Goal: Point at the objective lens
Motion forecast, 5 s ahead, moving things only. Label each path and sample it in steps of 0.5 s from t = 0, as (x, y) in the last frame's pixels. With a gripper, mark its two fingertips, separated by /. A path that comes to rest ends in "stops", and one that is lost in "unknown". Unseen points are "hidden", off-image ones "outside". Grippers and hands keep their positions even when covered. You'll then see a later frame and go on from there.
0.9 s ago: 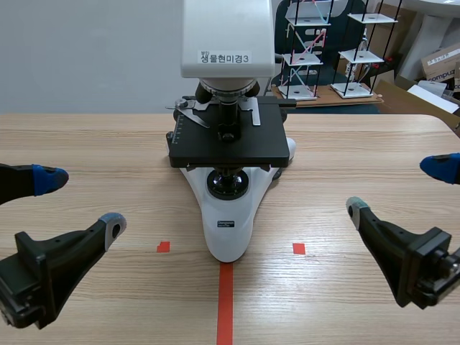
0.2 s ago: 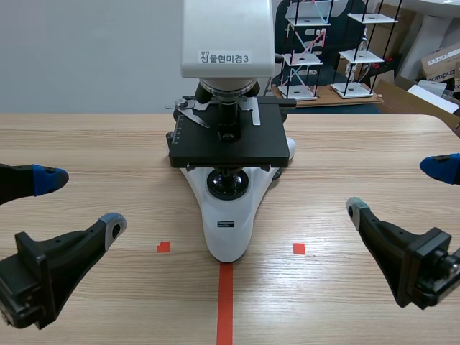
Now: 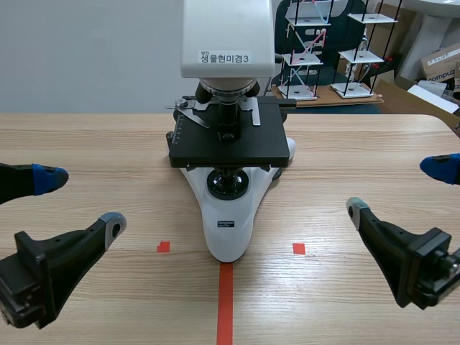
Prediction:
robot's left gripper: (69, 180)/(116, 215) (68, 172)/(116, 206) (68, 171)/(115, 204) (109, 167)/(109, 167) (158, 136)/(158, 136) (184, 129)/(184, 129) (208, 123)/(208, 123) stops

